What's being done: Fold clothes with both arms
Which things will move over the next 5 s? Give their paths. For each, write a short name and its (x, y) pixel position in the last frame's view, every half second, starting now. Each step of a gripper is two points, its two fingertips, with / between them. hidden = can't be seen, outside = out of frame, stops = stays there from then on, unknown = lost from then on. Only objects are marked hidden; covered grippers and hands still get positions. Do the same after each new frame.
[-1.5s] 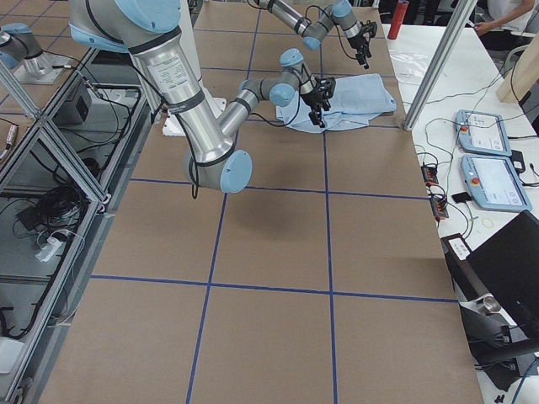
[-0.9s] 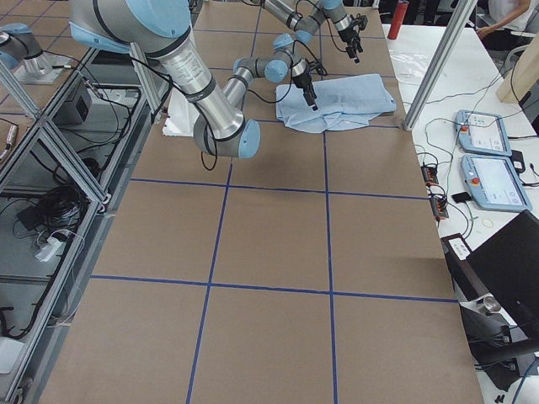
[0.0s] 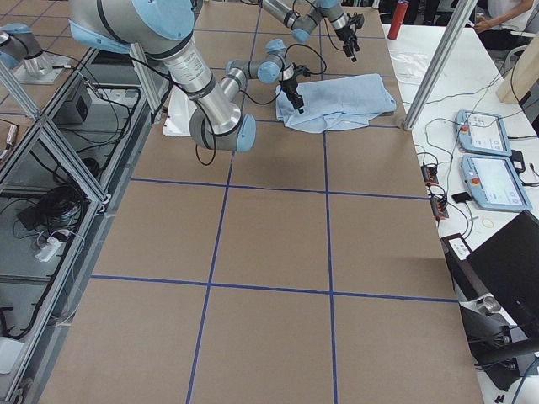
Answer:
robot's left gripper: (358, 52)/(355, 62) (357, 52)/(354, 62) (357, 52)/(354, 62) (356, 53)/(353, 63) (355, 53)/(352, 62) (352, 53)/(349, 62) (331, 53)/(328, 59) (291, 70)/(291, 76) (277, 83)/(279, 90) (276, 88)/(278, 95) (278, 89)/(279, 95)
robot's right gripper: (297, 109)/(302, 113) (294, 113)/(298, 116) (297, 115)/(297, 115) (306, 119)/(306, 119) (301, 135)/(301, 135) (302, 125)/(303, 129) (306, 104)/(304, 118) (311, 102)/(307, 117) stops

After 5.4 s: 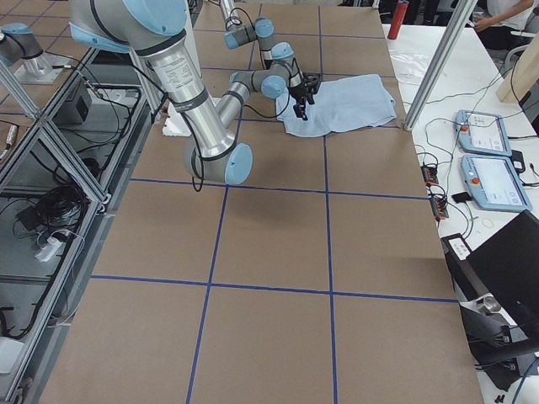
robot's right gripper: (311, 105)/(306, 120) (302, 105)/(293, 117) (290, 107)/(281, 115) (287, 112)/(278, 119) (286, 114)/(277, 121) (286, 114)/(278, 121) (284, 116)/(284, 116) (287, 115)/(285, 117) stops

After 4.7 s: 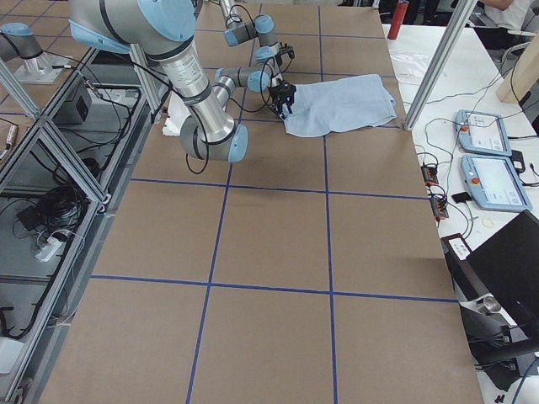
light blue shirt: (337, 105) (337, 105) (338, 104) (327, 105) (306, 108) (293, 110) (297, 110) (300, 110) (306, 112) (309, 111) (312, 111)
robot's left gripper: (282, 90)/(282, 90) (282, 90)/(282, 90) (281, 89)/(281, 89) (275, 82)/(275, 82) (263, 68)/(263, 68) (248, 57)/(248, 57) (269, 63)/(269, 63) (293, 66)/(293, 66) (315, 78)/(315, 78) (326, 77)/(326, 77) (329, 79)/(329, 79)
robot's right gripper: (291, 114)/(284, 119) (290, 115)/(286, 118) (288, 114)/(288, 114) (282, 104)/(282, 104) (264, 92)/(264, 92) (256, 85)/(256, 85) (281, 84)/(281, 84) (311, 89)/(311, 90) (328, 94)/(328, 94) (338, 93)/(338, 93) (340, 98)/(340, 98)

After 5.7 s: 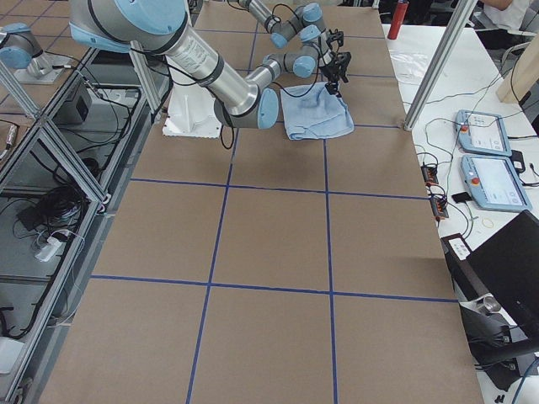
robot's left gripper: (333, 69)/(332, 78) (328, 73)/(326, 83) (323, 80)/(321, 90) (328, 84)/(327, 94) (332, 86)/(332, 91) (333, 87)/(333, 88) (335, 84)/(335, 84) (338, 75)/(337, 81) (335, 50)/(330, 59) (328, 20)/(319, 29) outside
robot's right gripper: (346, 84)/(341, 97) (347, 87)/(342, 102) (348, 96)/(345, 111) (348, 99)/(345, 114) (348, 98)/(345, 113) (347, 98)/(345, 113) (347, 98)/(344, 113) (347, 100)/(345, 115) (350, 109)/(348, 124) (351, 145)/(355, 162) (332, 196)/(341, 218)

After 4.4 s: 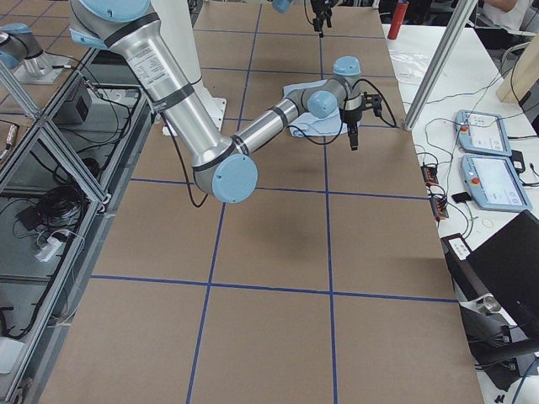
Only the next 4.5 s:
robot's left gripper: (329, 29)/(322, 38) outside/(313, 4) outside outside stops
robot's right gripper: (352, 134)/(354, 150) (339, 183)/(347, 203) (298, 234)/(304, 261) (256, 263)/(256, 292) (256, 256)/(255, 285) stops

